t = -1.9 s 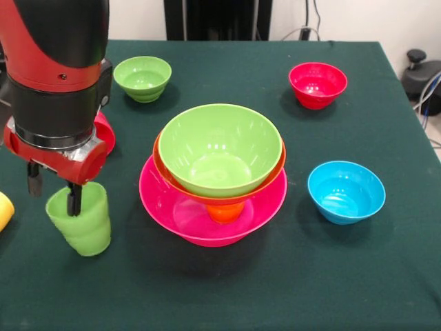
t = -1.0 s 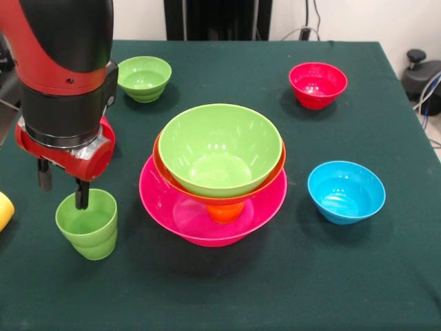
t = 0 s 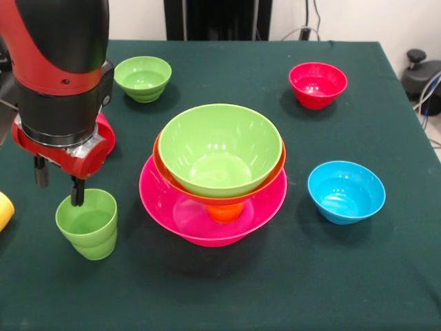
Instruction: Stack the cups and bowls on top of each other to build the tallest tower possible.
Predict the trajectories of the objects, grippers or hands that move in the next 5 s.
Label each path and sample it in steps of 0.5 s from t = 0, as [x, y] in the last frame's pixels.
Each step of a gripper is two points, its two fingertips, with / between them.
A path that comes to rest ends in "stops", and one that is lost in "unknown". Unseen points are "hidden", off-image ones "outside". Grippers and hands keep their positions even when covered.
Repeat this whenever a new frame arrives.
green plastic cup: [88, 223] [88, 223] [88, 223] [88, 220] [98, 203] [93, 208] [86, 217] [86, 218] [91, 206] [90, 186] [78, 170]
red and black robot gripper: [42, 186]/[77, 205] [41, 183]/[75, 201] [52, 182]/[87, 200] [61, 184]/[95, 202] [71, 190]/[103, 206] [66, 198]/[81, 205] [61, 207]/[72, 212] [61, 207]/[72, 213] [67, 196]/[78, 201] [65, 176]/[77, 182] [51, 160]/[64, 166]

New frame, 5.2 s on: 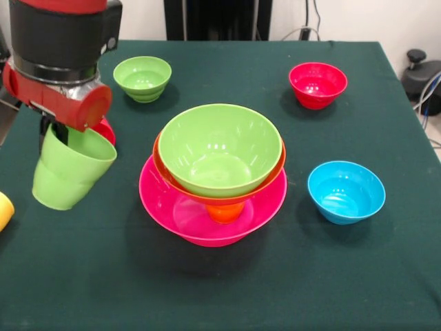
green plastic cup: [72, 165] [73, 150] [74, 149] [88, 144] [122, 122] [107, 92] [61, 65] [68, 49] [106, 45] [129, 44] [145, 38]
red and black robot gripper: [44, 154]/[58, 161] [43, 140]/[58, 146] [42, 141]/[57, 146] [53, 138]/[67, 142] [87, 121]/[101, 123] [73, 90]/[86, 93] [29, 62]/[42, 66] [38, 47]/[50, 50] [77, 45]/[89, 47] [99, 45]/[111, 47] [114, 41]/[126, 42]

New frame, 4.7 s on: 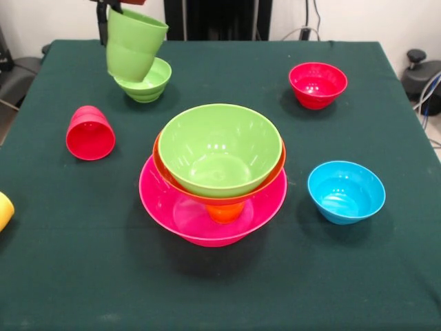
green plastic cup: [134, 43] [152, 34] [182, 32] [205, 40] [226, 50] [227, 68] [226, 72] [226, 81] [219, 91] [219, 99] [220, 103]
red and black robot gripper: [104, 45]/[116, 46] [120, 38]/[132, 40] [150, 36]/[162, 38] [172, 44]/[185, 46] [192, 55]/[205, 57] [192, 74]/[205, 76] [190, 78]/[203, 80] [189, 85]/[203, 88] [183, 95]/[197, 97] [184, 102]/[197, 104] [185, 106]/[198, 108]

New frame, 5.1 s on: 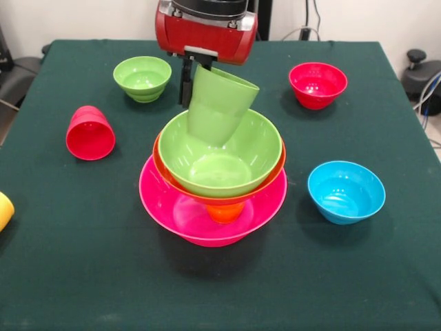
green plastic cup: [220, 104] [221, 101] [231, 106] [234, 112] [232, 114] [229, 113] [225, 113] [225, 118] [222, 146] [221, 144] [214, 143]
red and black robot gripper: [185, 107]/[198, 109] [184, 103]/[198, 106] [194, 107]/[208, 110] [198, 113]/[212, 116] [197, 115]/[210, 118] [194, 115]/[207, 117] [190, 114]/[204, 117] [191, 119]/[204, 122] [179, 119]/[215, 118] [173, 116]/[217, 116] [171, 115]/[215, 117]

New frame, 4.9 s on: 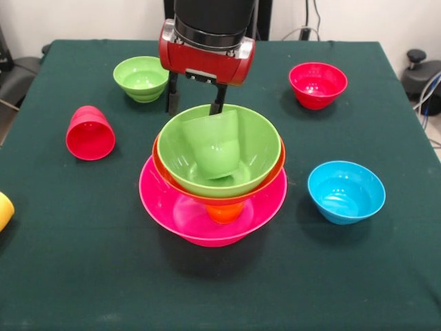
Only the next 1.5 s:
green plastic cup: [213, 143] [217, 143] [221, 144] [224, 144]

